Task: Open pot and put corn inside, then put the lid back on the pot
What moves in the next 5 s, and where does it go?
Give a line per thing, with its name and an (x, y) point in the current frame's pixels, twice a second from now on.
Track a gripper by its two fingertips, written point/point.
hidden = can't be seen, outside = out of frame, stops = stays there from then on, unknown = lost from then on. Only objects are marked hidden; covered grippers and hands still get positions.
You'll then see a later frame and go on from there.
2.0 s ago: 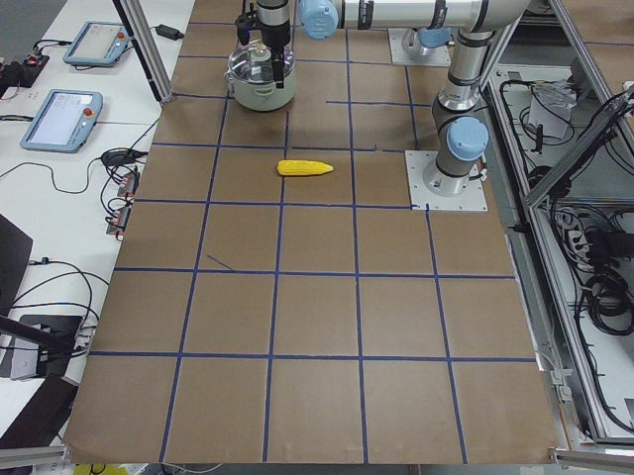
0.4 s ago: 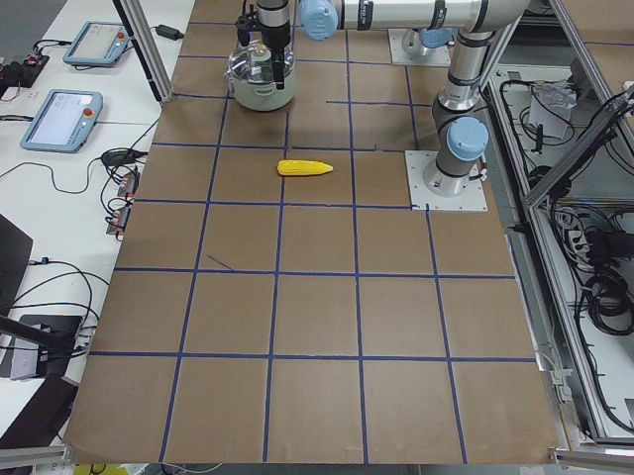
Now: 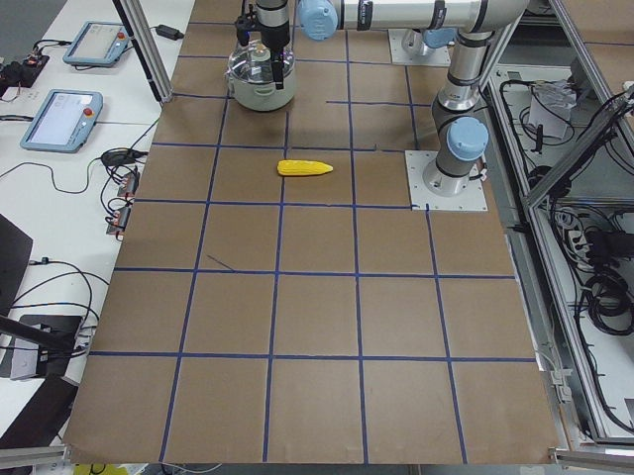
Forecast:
glass pot lid: (261, 60) (261, 60) (261, 60) (261, 60) (261, 60) (261, 60) (261, 60) (261, 60) (261, 55) (261, 39) (261, 22)
robot's left gripper: (280, 90)/(279, 69) (281, 89)/(280, 68) (283, 88)/(281, 68) (283, 87)/(282, 67) (284, 88)/(283, 67) (287, 89)/(285, 69) (284, 89)/(283, 68) (286, 91)/(285, 71) (285, 94)/(284, 73) (282, 99)/(283, 78) (284, 105)/(286, 84)
robot's right gripper: (282, 6)/outside (274, 18)/(271, 5) (274, 35)/(269, 22) (272, 42)/(271, 29) (264, 50)/(266, 36) (260, 58)/(262, 44) (259, 60)/(261, 46) (259, 61)/(261, 50) (260, 61)/(261, 54) (259, 52)/(258, 44) (260, 24)/(260, 17)

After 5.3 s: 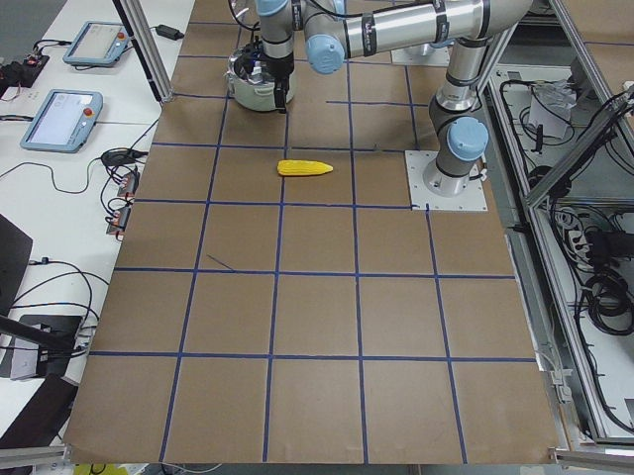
yellow corn cob: (304, 168) (304, 168) (304, 168) (304, 168) (304, 168) (304, 168) (300, 163) (295, 118) (290, 85) (284, 77) (278, 70)
glass pot lid: (262, 14) hidden hidden hidden hidden (310, 1) hidden hidden hidden hidden hidden
robot's left gripper: (283, 114)/(286, 93) (287, 135)/(288, 114) (285, 159)/(285, 138) (293, 168)/(291, 148) (296, 176)/(293, 157) (294, 174)/(292, 163) (289, 167)/(288, 163) (286, 135)/(285, 132) (280, 78)/(279, 74) (273, 60)/(272, 56) (264, 66)/(263, 62)
robot's right gripper: (265, 5)/outside outside outside outside outside outside outside outside outside outside (305, 1)/outside

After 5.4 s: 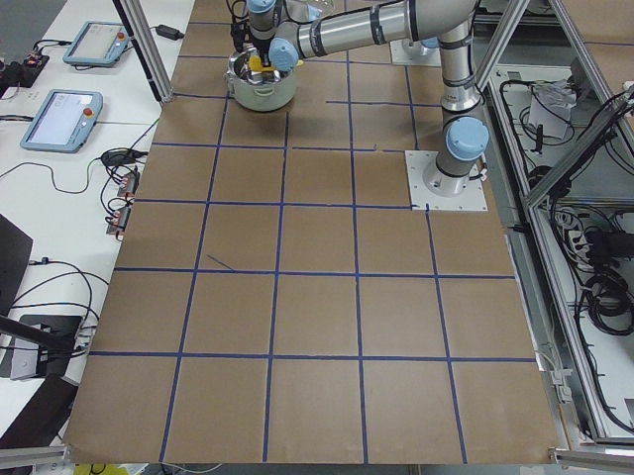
yellow corn cob: (273, 63) (271, 68) (269, 73) stops
glass pot lid: hidden hidden hidden (302, 4) (288, 13) (277, 28) (268, 40) (265, 46) (261, 53) (261, 56) (261, 59)
robot's left gripper: (263, 68)/(263, 64) (263, 74)/(259, 59) (258, 81)/(254, 58) (254, 106)/(254, 84) (269, 107)/(270, 85) (279, 98)/(279, 76) (286, 95)/(286, 74) (294, 97)/(291, 76) (295, 99)/(292, 79) (295, 94)/(293, 75) (295, 94)/(293, 74)
robot's right gripper: (303, 1)/outside outside outside outside (297, 4)/outside (280, 17)/(278, 11) (269, 41)/(268, 35) (267, 50)/(266, 43) (264, 50)/(263, 44) (265, 54)/(264, 48) (265, 57)/(264, 51)

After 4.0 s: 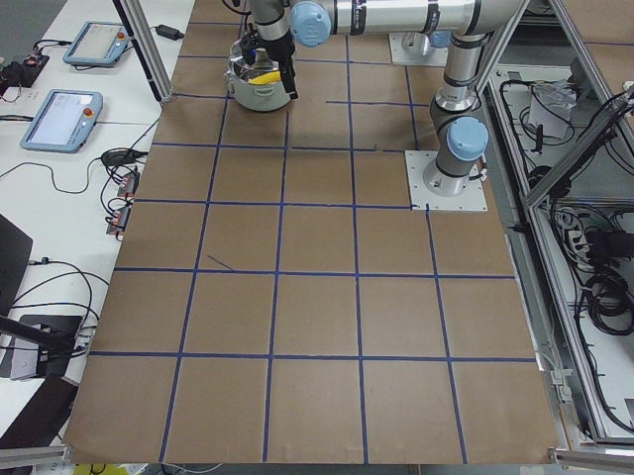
robot's left gripper: (295, 99)/(292, 79) (295, 95)/(293, 75) (295, 94)/(293, 74) (294, 93)/(292, 74) (285, 93)/(284, 73) (275, 92)/(274, 72) stops
robot's right gripper: (264, 50)/(263, 43) (265, 54)/(264, 48) (265, 57)/(264, 51) (264, 57)/(263, 51) (260, 58)/(260, 52) (261, 58)/(260, 52) (261, 57)/(260, 51) (261, 57)/(259, 46) (259, 44)/(257, 32) (266, 11)/outside (295, 2)/outside

